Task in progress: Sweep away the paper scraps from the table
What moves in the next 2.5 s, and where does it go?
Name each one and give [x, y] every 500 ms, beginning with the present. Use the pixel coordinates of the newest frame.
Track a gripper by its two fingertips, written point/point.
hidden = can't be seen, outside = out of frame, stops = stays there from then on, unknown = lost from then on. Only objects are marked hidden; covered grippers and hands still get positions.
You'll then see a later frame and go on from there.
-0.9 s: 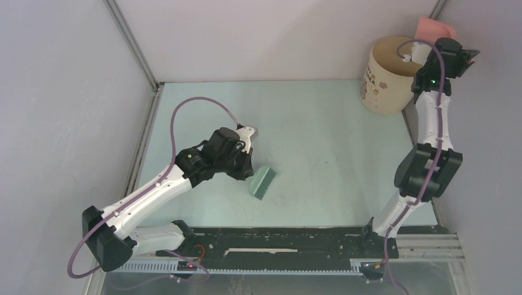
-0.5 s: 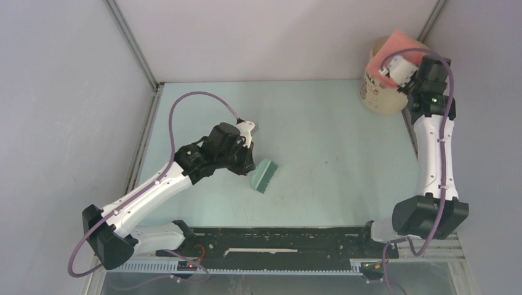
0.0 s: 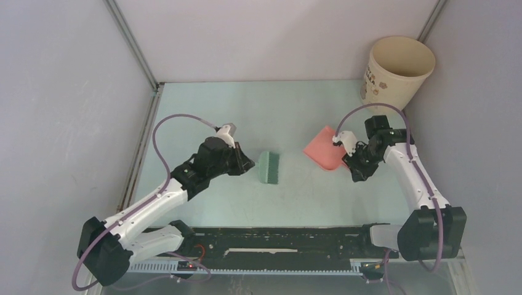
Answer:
pink dustpan: [328, 150] [321, 171] stops
robot's left gripper: [253, 163]/[253, 163] [250, 168]/[250, 168] [243, 178]/[250, 174] [228, 184]/[246, 176] [207, 135]/[231, 135] [195, 145]/[219, 142]
robot's right gripper: [355, 179]/[358, 175] [343, 199]/[346, 196] [337, 202]/[347, 193] [342, 196]/[358, 182] [331, 153]/[352, 142] [333, 146]/[356, 139]

